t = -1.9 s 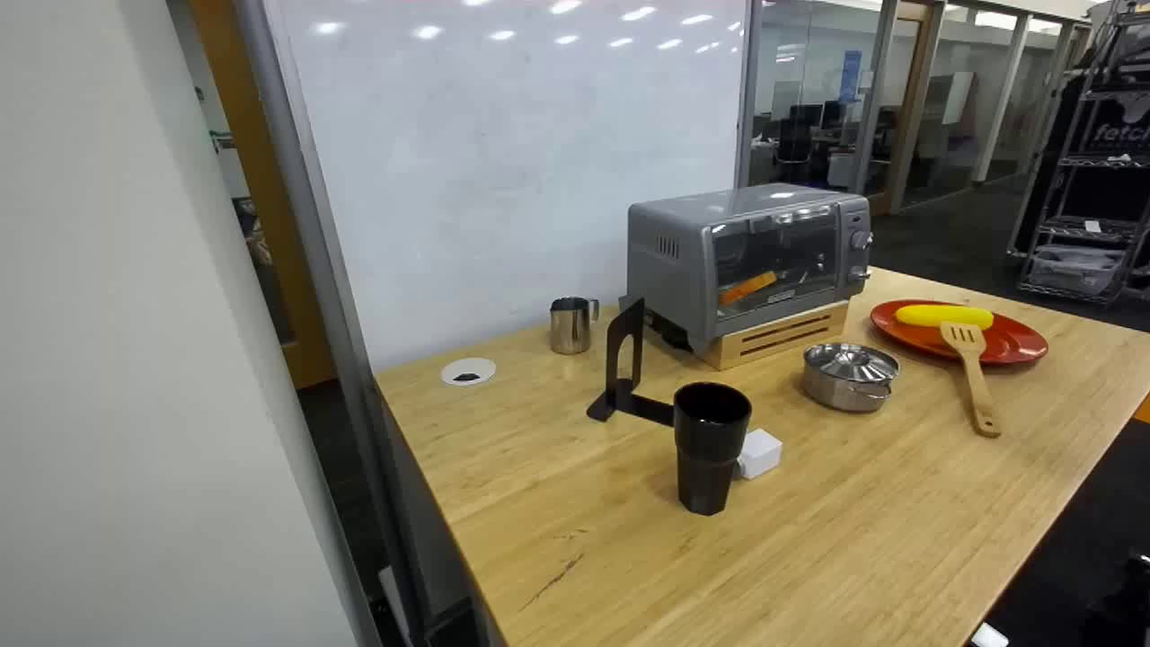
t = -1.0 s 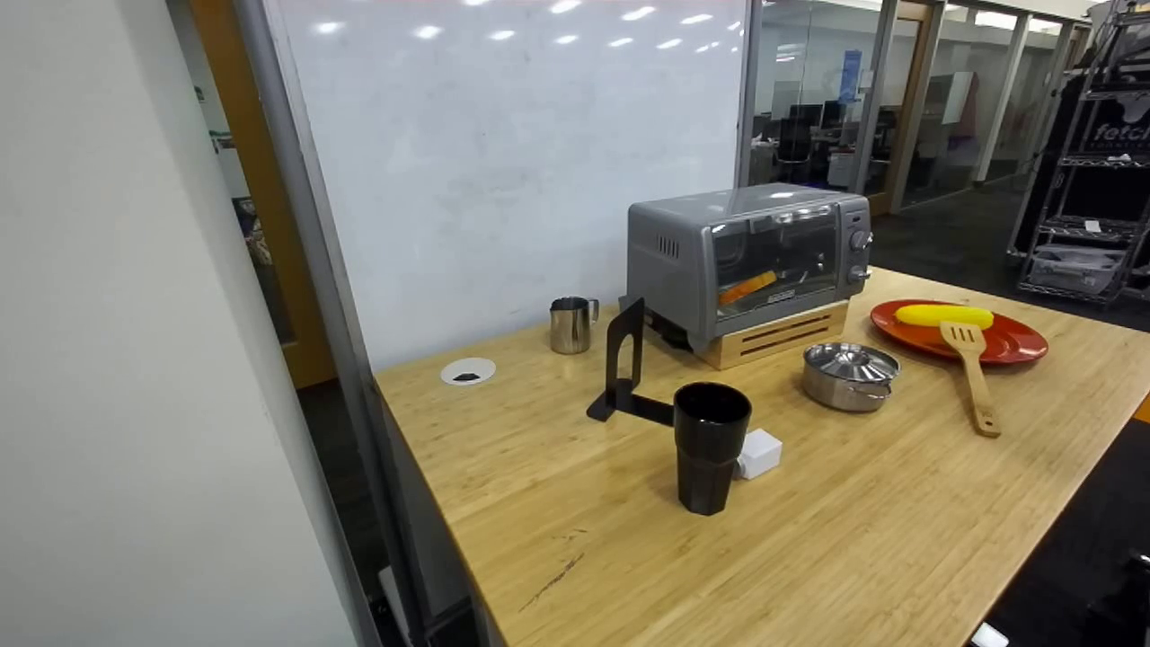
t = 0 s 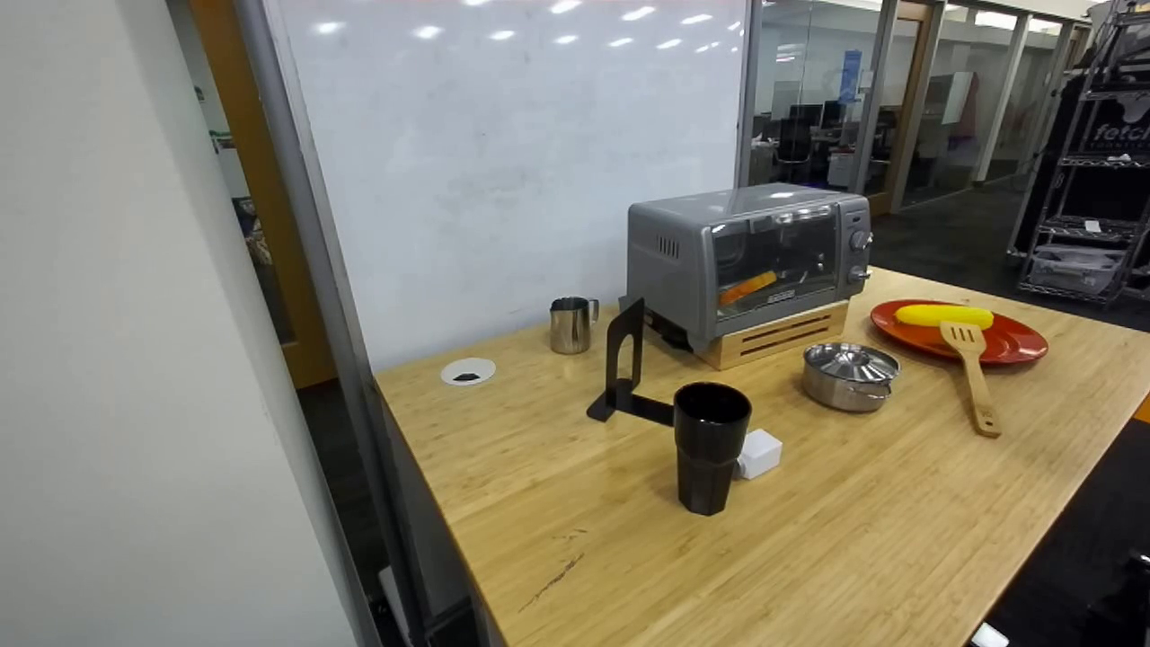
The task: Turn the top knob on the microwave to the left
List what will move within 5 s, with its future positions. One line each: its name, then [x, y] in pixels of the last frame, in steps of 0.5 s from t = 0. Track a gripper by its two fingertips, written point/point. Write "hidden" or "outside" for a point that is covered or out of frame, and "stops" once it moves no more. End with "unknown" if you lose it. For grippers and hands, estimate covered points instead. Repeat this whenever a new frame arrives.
gripper: outside outside outside outside outside outside outside outside/[1118, 132] outside/[1129, 136] stops

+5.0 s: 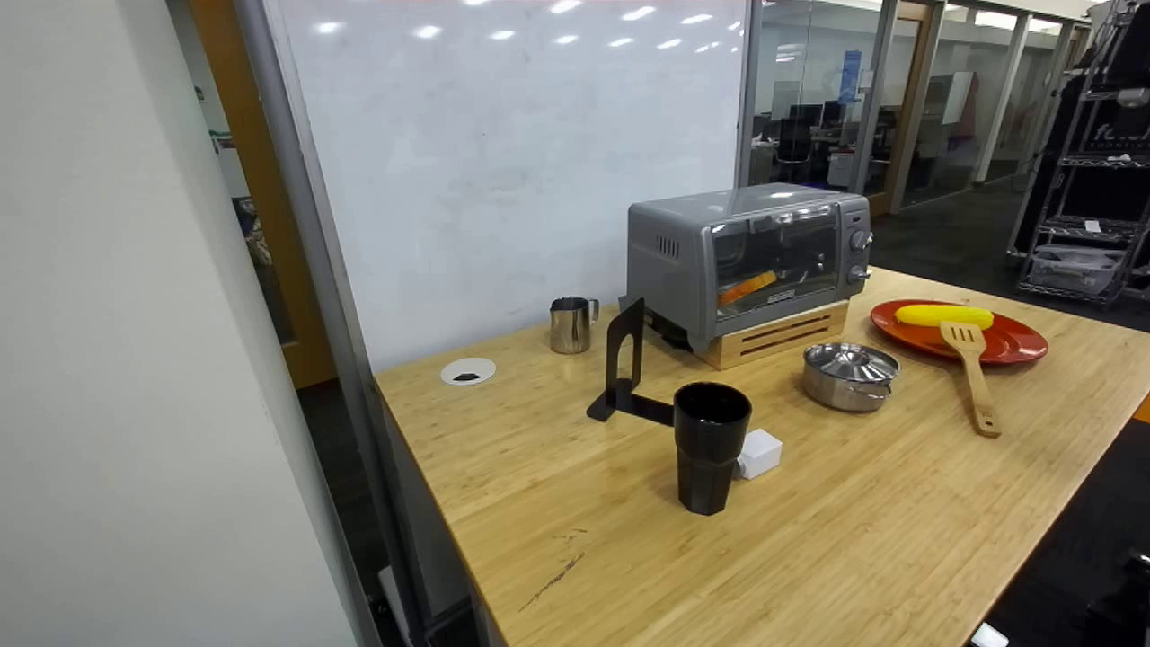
gripper: outside/[1129, 136] outside/[1127, 135] outside/[1124, 135] outside/[1063, 119] [972, 158]/[899, 149] [910, 162]/[853, 159] [963, 147]/[918, 148] [1016, 148]/[976, 146] [1027, 159]/[987, 155] [1021, 161]/[981, 154] [1021, 166]/[979, 153]

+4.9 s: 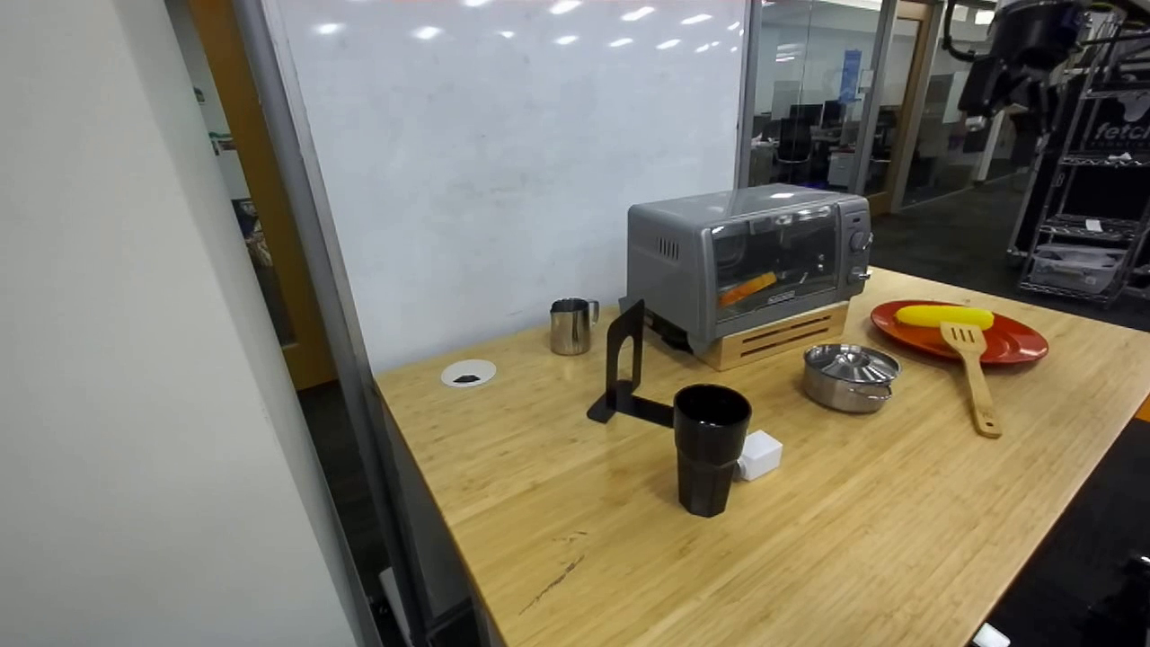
gripper: [1017, 165]/[976, 152] [1028, 166]/[980, 154] [1031, 165]/[1009, 158] [1032, 157]/[992, 155] [1042, 161]/[983, 156] [1053, 174]/[995, 169] [1060, 185]/[1002, 179] [1062, 186]/[1003, 181] [1053, 188]/[988, 177] [1040, 188]/[964, 170] [1095, 178]/[1025, 181]

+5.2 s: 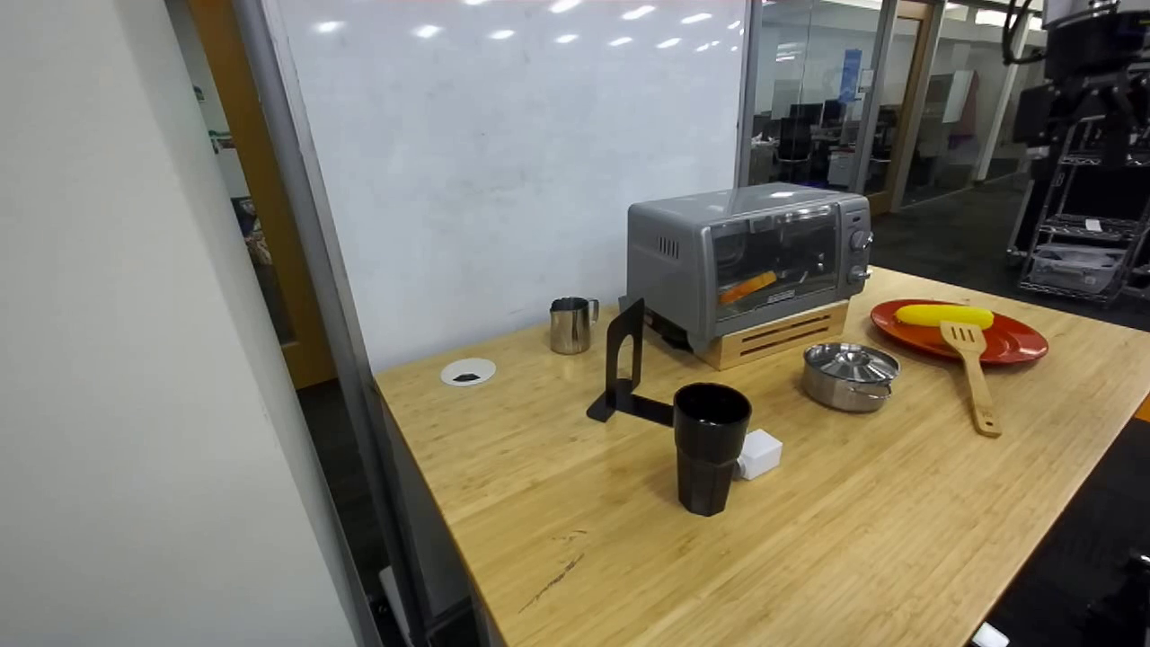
gripper: [1107, 168]/[1044, 178] [1132, 105]/[1081, 142] [1131, 109]/[1077, 147] [1138, 137]/[1069, 166] [1103, 141]/[1058, 166] [1053, 138]/[1043, 162] [1020, 138]/[1045, 158] [1011, 139]/[1052, 156] [1045, 154]/[1056, 171] [1089, 157]/[1065, 167] [1127, 146]/[1087, 151]

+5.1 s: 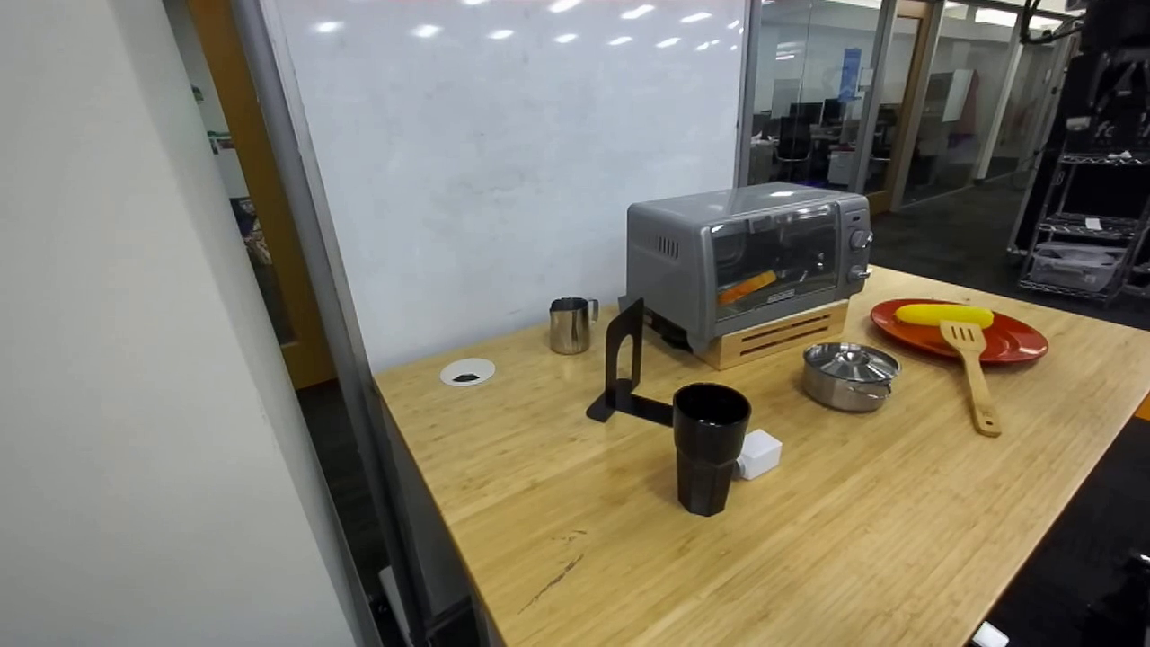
gripper: [1119, 146]/[1080, 151] [1118, 144]/[1079, 150] [1043, 122]/[995, 123] [1001, 129]/[952, 132] [978, 173]/[938, 179] [958, 209]/[919, 217] [960, 217]/[921, 222] [946, 224]/[907, 228] [896, 238]/[860, 238] [916, 230]/[893, 223] [909, 243]/[881, 233]

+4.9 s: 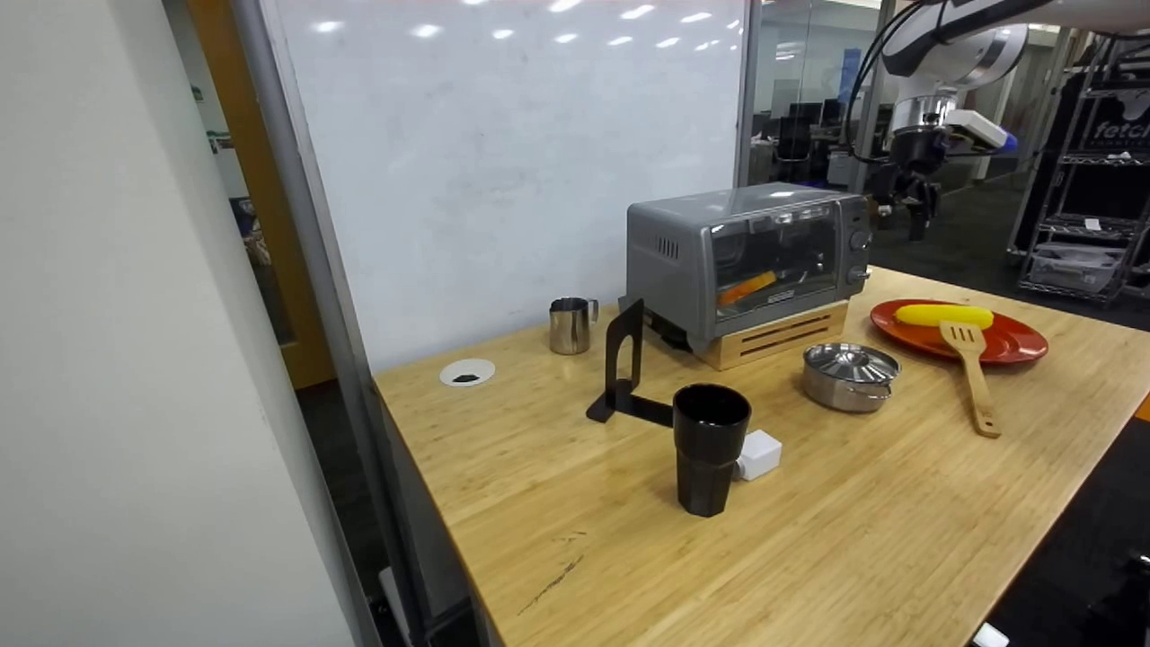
gripper: [914, 241]/[886, 232] [884, 239]/[854, 228] [876, 245]/[846, 235] [875, 249]/[846, 239] [874, 250]/[849, 242] [868, 252]/[859, 249] [869, 249]/[866, 249] [870, 242]/[868, 244] [868, 238]/[867, 241] [887, 216]/[885, 236] [936, 182]/[932, 212]

